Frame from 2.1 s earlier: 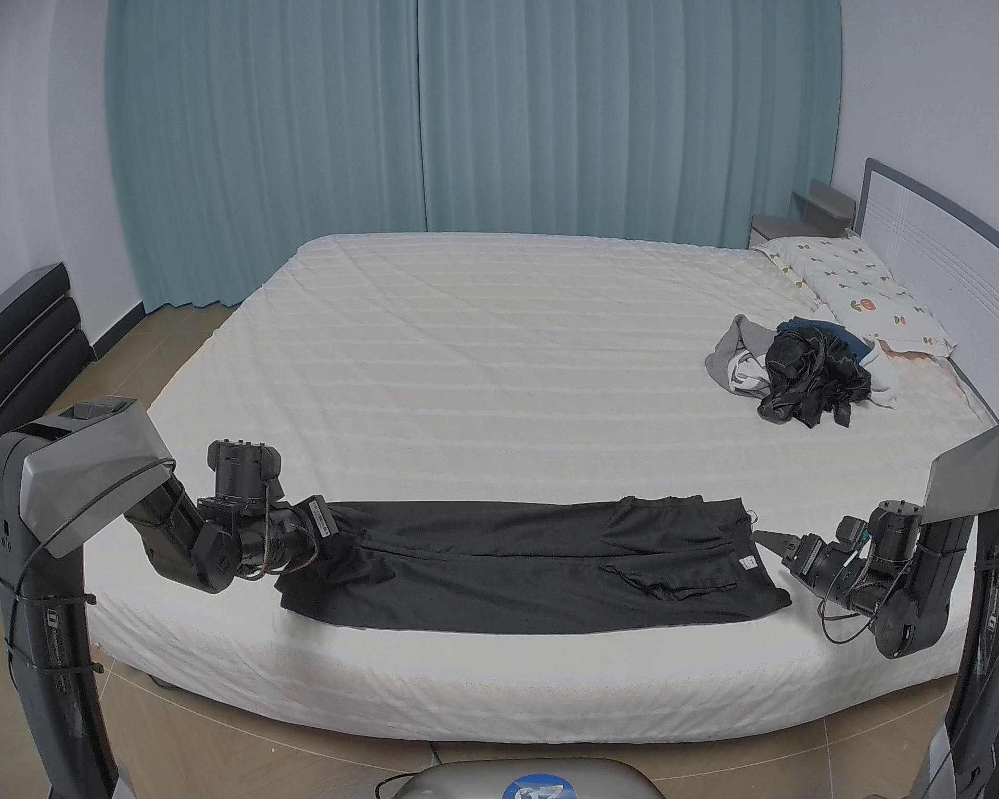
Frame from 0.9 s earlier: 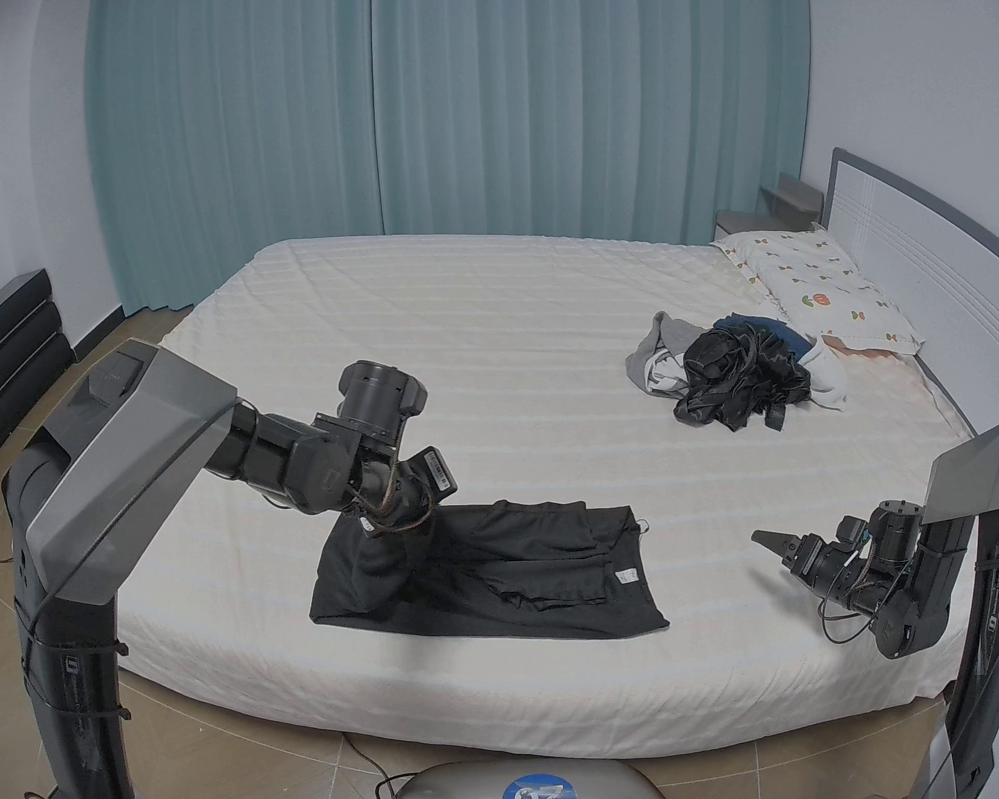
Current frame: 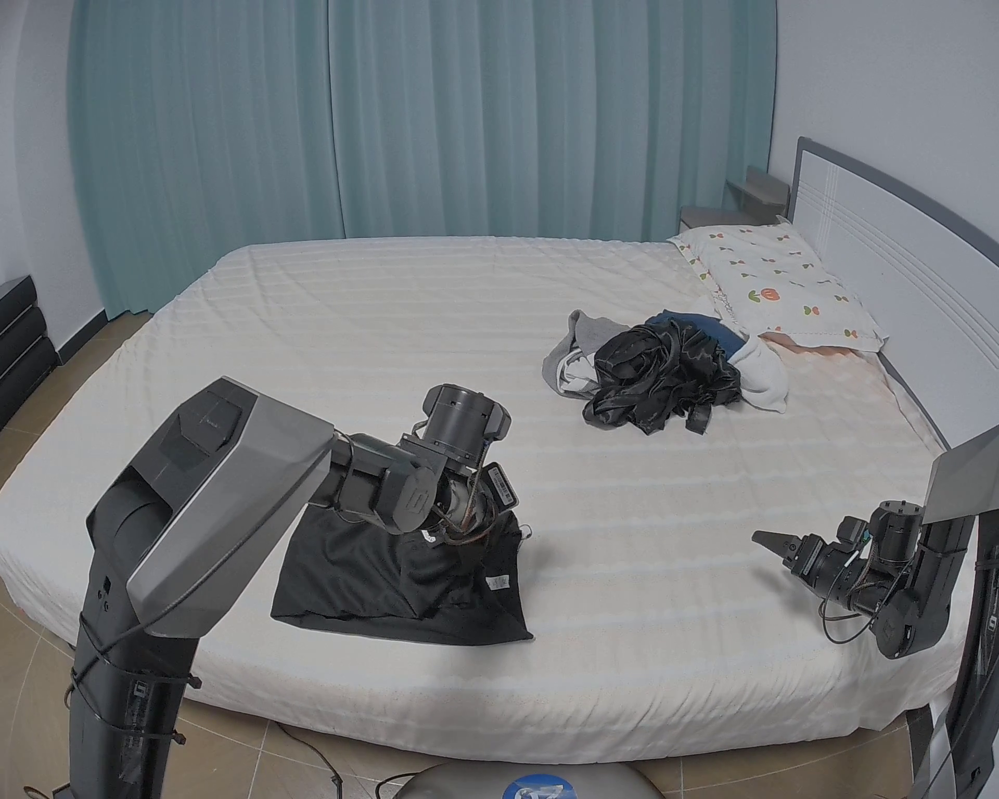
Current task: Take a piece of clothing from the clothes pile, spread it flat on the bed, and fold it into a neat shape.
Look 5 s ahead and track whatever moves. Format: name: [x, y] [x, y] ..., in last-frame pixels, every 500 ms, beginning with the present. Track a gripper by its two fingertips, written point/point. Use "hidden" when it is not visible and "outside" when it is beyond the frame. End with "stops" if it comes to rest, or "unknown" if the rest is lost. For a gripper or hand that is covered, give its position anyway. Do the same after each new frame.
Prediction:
black trousers: [406, 574] [404, 581] [404, 581] [428, 581] [498, 579] [562, 581] [567, 590] stops
robot's left gripper: [480, 513]/[489, 507] [446, 534]/[508, 488] [360, 547]/[406, 488] [304, 559]/[335, 494] [292, 560]/[319, 495] [295, 565]/[323, 503] stops
robot's right gripper: [757, 531]/[786, 556] [755, 534]/[784, 559] [745, 538]/[777, 562] [709, 529]/[751, 550] [653, 522]/[708, 537] [612, 518]/[678, 523] [587, 547]/[656, 542] [634, 565]/[638, 564] [675, 577]/[679, 576] [671, 612]/[725, 604] [679, 542]/[734, 554]

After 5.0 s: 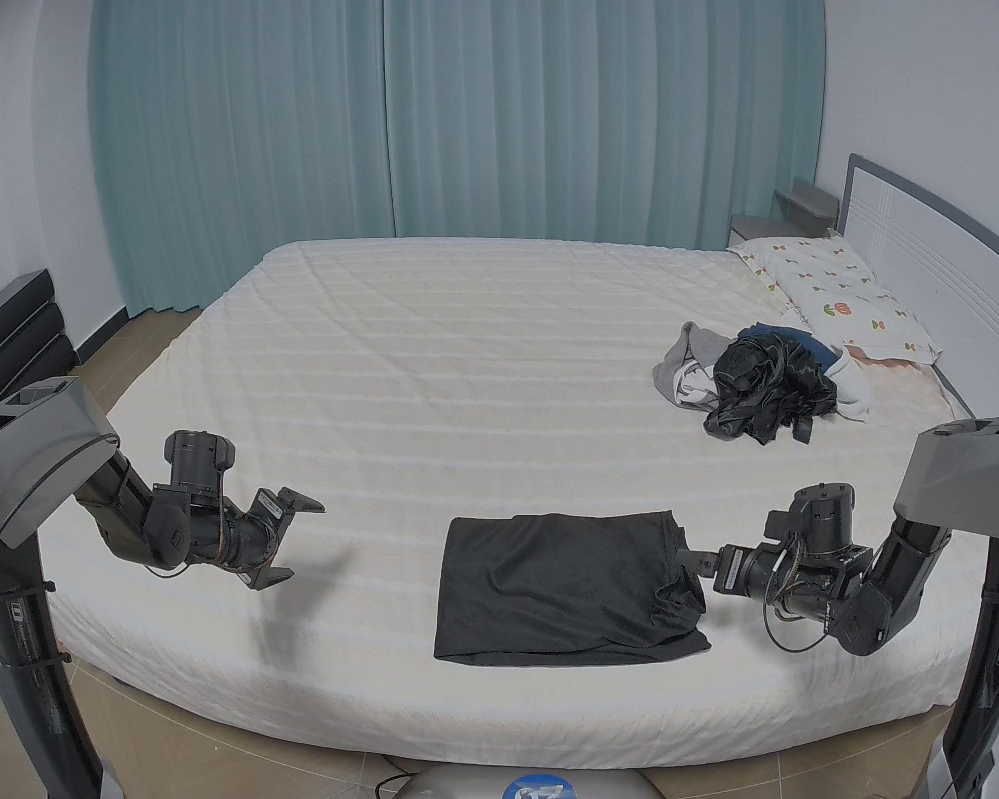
black trousers: [568, 590] [568, 611] [568, 613] [568, 612] [568, 612] [569, 611] [570, 610] [571, 610] [574, 611] [576, 620] [578, 627]
robot's right gripper: [679, 542]/[734, 554] [643, 522]/[691, 545] [676, 538]/[678, 539] [675, 530]/[694, 541] [680, 538]/[725, 565] [671, 591]/[715, 611] [691, 627]/[694, 628] [714, 639]/[717, 640] [723, 648]/[725, 649] [701, 619]/[748, 625] [677, 545]/[715, 569]

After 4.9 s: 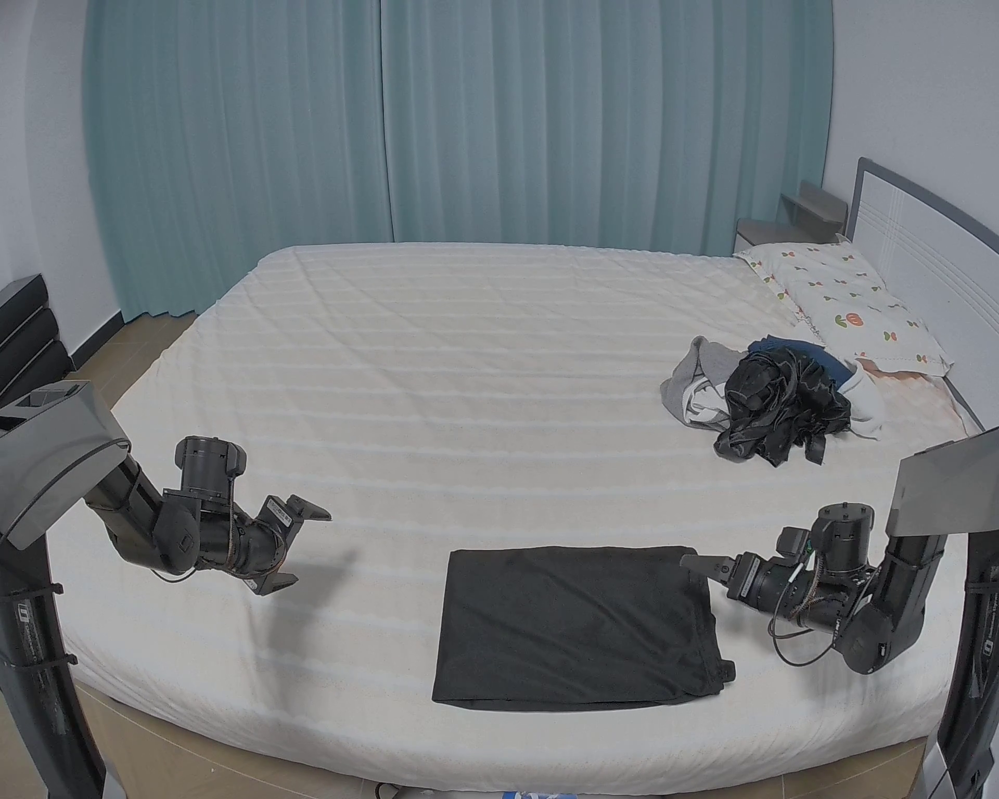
black trousers: [578, 627] [578, 627] [578, 624] [578, 624] [575, 598] [572, 576] [559, 573] [527, 577] [507, 583] stops
robot's left gripper: [296, 575]/[328, 516] [297, 575]/[329, 517] [298, 576]/[330, 517] [298, 578]/[332, 521] [299, 578]/[333, 521] [299, 579]/[333, 521] [320, 586]/[357, 528] [355, 586]/[406, 542] [368, 581]/[423, 552] [375, 583]/[429, 555] [399, 569]/[407, 565]
robot's right gripper: [683, 550]/[722, 573] [684, 548]/[692, 554] [697, 538]/[699, 540] [693, 535]/[712, 553] [700, 540]/[733, 571] [705, 544]/[738, 575] [708, 543]/[741, 573] [706, 547]/[739, 577] [702, 555]/[736, 585] stops

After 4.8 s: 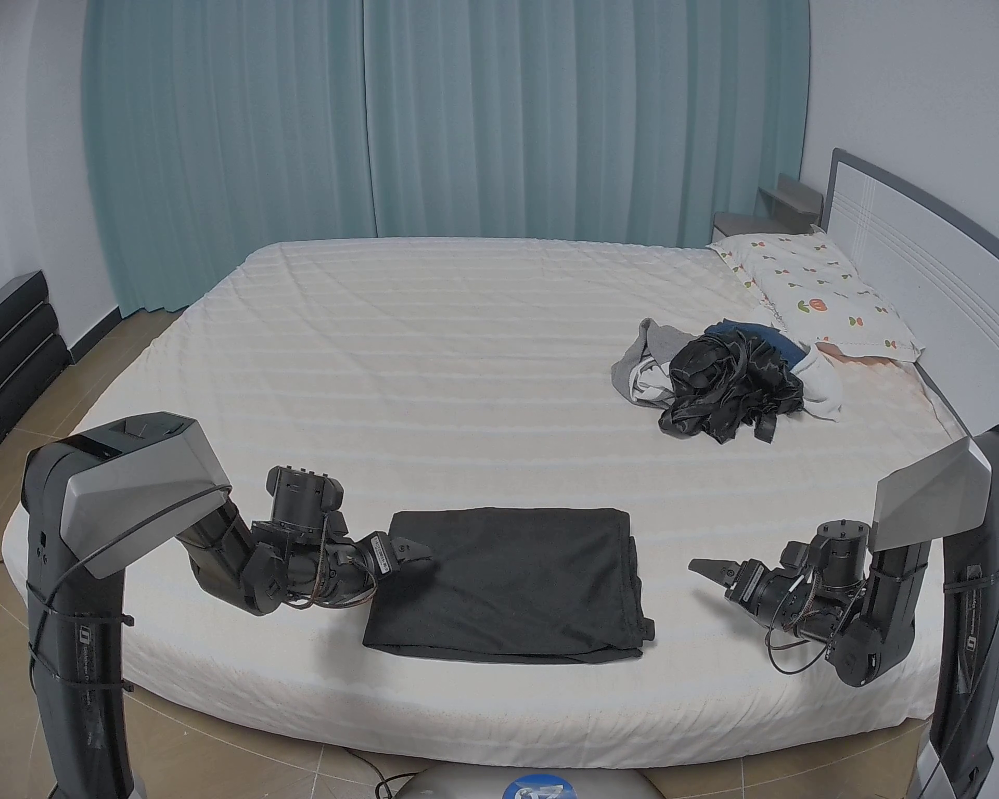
robot's left gripper: [383, 578]/[425, 555] [399, 570]/[403, 568] [395, 566]/[399, 564] [390, 565]/[393, 563] [384, 565]/[388, 563] [376, 563]/[379, 560] [374, 566]/[378, 564] [373, 576]/[377, 573] [355, 571]/[404, 537] [377, 542]/[425, 509] [394, 523]/[403, 517]

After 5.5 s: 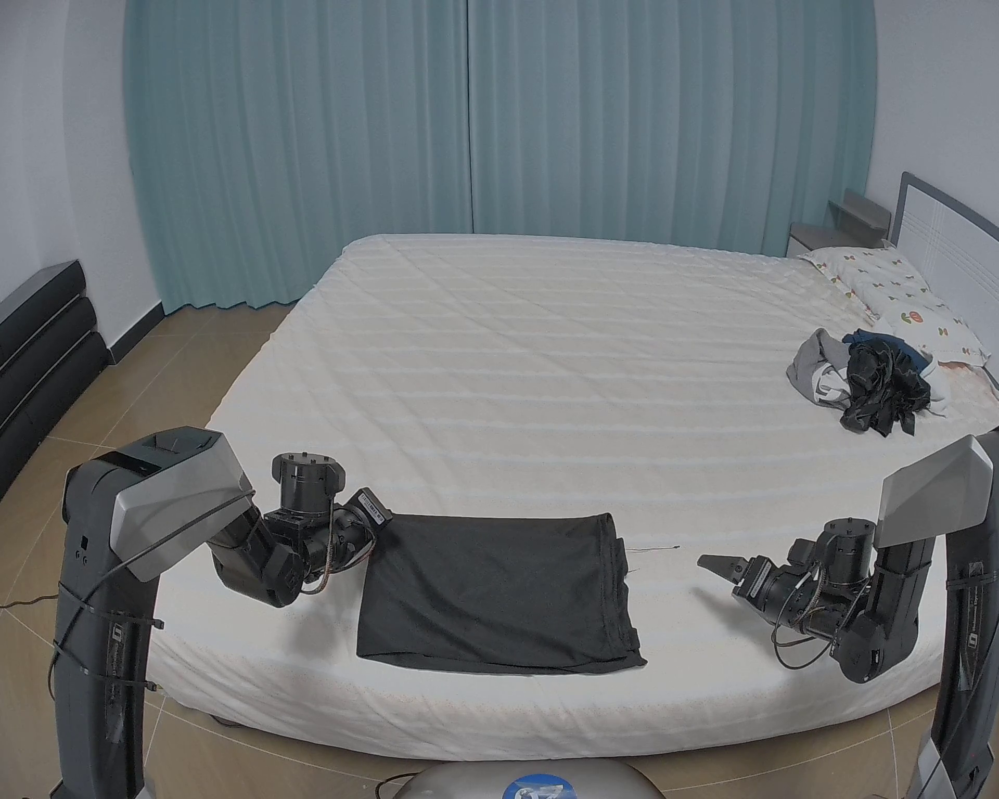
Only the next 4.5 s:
robot's left gripper: [380, 515]/[382, 513] [339, 526]/[379, 481] [277, 480]/[316, 425] [191, 459]/[233, 403] [95, 513]/[133, 477] [60, 638]/[105, 658] [66, 664]/[120, 696] [85, 671]/[140, 713] [66, 664]/[124, 695] [54, 660]/[120, 706]
robot's right gripper: [704, 554]/[737, 584] [715, 509]/[747, 539] [797, 442]/[827, 474] [896, 474]/[922, 494] [936, 636]/[966, 608] [935, 676]/[986, 635] stops

